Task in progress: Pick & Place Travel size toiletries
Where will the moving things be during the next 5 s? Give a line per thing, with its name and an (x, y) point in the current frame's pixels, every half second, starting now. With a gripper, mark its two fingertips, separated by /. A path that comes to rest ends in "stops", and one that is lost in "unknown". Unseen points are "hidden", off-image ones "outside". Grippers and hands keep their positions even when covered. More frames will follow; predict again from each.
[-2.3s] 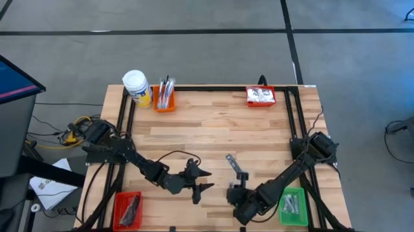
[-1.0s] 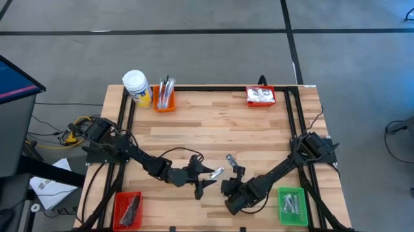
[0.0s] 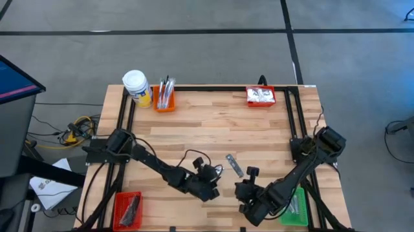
small silver tube: (217, 173) (217, 173) (217, 173) hidden hidden hidden hidden hidden (215, 178) (214, 179) (213, 180)
robot's right gripper: (235, 184)/(235, 184) (236, 183)/(236, 183) (236, 183)/(236, 183) (236, 183)/(236, 183) (236, 183)/(236, 183) (236, 183)/(236, 183) (238, 182)/(238, 182) (239, 184)/(239, 184) (239, 183)/(239, 183) (238, 186)/(238, 186) (232, 199)/(232, 199)

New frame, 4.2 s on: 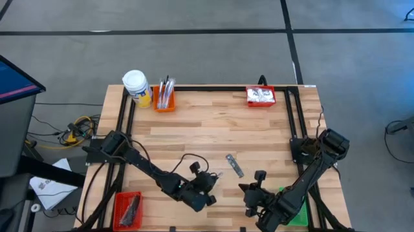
small silver tube: (215, 178) (214, 179) (212, 181) (212, 184) (211, 189) (209, 197) (221, 194) (218, 192) (232, 186) (237, 178) (237, 172)
robot's left gripper: (218, 176)/(218, 176) (218, 176)/(218, 176) (215, 178)/(215, 178) (213, 181)/(213, 181) (212, 189)/(212, 189) (209, 196)/(209, 196) (224, 198)/(224, 198) (214, 189)/(214, 189) (231, 187)/(231, 187) (235, 179)/(235, 179) (237, 171)/(237, 171)
robot's right gripper: (239, 184)/(239, 184) (233, 195)/(233, 195) (231, 204)/(231, 204) (229, 212)/(229, 212) (225, 225)/(225, 225) (230, 221)/(230, 221) (237, 206)/(237, 206) (251, 188)/(247, 178) (237, 189)/(232, 173) (241, 194)/(236, 178) (233, 184)/(231, 168)

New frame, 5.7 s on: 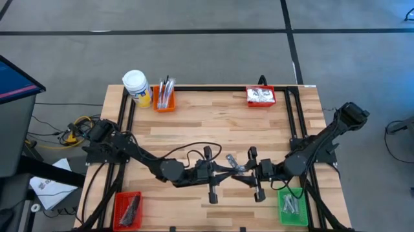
small silver tube: (238, 170) (239, 169) (244, 164) (245, 161) (245, 162) (245, 165) (248, 171) (254, 178) (262, 185) (271, 191) (284, 198)
robot's left gripper: (237, 170)/(237, 171) (237, 168)/(238, 176) (228, 158)/(234, 178) (227, 157)/(233, 177) (227, 156)/(233, 176) (230, 150)/(236, 169) (234, 147)/(239, 167) (234, 148)/(238, 168) (233, 149)/(237, 170) stops
robot's right gripper: (231, 177)/(231, 172) (232, 172)/(232, 172) (238, 167)/(238, 167) (241, 165)/(241, 165) (241, 166)/(241, 166) (244, 170)/(244, 170) (247, 176)/(247, 176) (255, 184)/(255, 184) (264, 191)/(264, 191) (271, 198)/(271, 198) (288, 205)/(288, 205)

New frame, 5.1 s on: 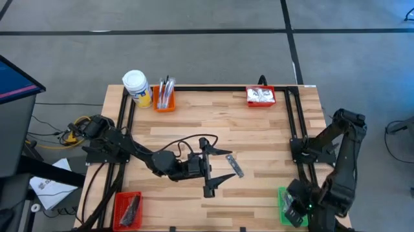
robot's right gripper: (291, 206)/(291, 206) (299, 213)/(299, 213) (302, 211)/(302, 211) (299, 208)/(299, 208) (297, 207)/(297, 207) (298, 206)/(298, 206) (298, 205)/(298, 205) (296, 206)/(296, 206) stops

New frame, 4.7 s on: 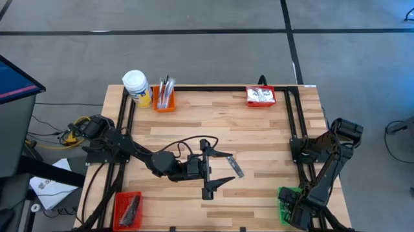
robot's left gripper: (233, 155)/(235, 177) (233, 155)/(235, 177) (233, 155)/(235, 177) (233, 156)/(235, 177) (233, 155)/(235, 177) (233, 156)/(235, 177) (232, 163)/(233, 186) (230, 171)/(230, 194) (230, 175)/(230, 197) (233, 172)/(234, 188) (236, 172)/(236, 181)
robot's right gripper: (295, 207)/(295, 206) (294, 208)/(296, 204) (294, 210)/(297, 203) (297, 209)/(300, 201) (300, 204)/(303, 196) (293, 197)/(296, 190) (277, 191)/(279, 183) (264, 181)/(266, 173) (257, 173)/(259, 166) (252, 169)/(253, 167) (253, 164)/(254, 163)

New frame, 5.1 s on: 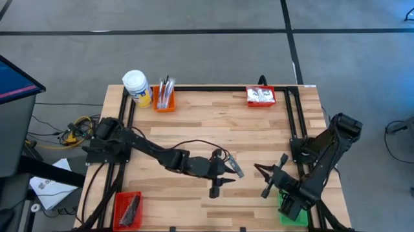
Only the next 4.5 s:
flat grey toiletry packet: (235, 166) (235, 166) (235, 166) (235, 166) (235, 166) (233, 163) (229, 158) (225, 154) (219, 156) (212, 160)
robot's left gripper: (236, 172)/(236, 179) (237, 170)/(237, 170) (237, 167)/(237, 167) (236, 167)/(236, 167) (236, 165)/(236, 165) (235, 163)/(235, 163) (228, 158)/(228, 158) (217, 152)/(217, 152) (209, 159)/(209, 159) (207, 157)/(207, 157)
robot's right gripper: (254, 165)/(254, 164) (258, 172)/(258, 172) (250, 190)/(250, 190) (245, 217)/(245, 217) (244, 213)/(244, 213) (243, 211)/(243, 211) (243, 211)/(243, 211) (243, 209)/(243, 209) (243, 194)/(243, 194) (235, 176)/(235, 176)

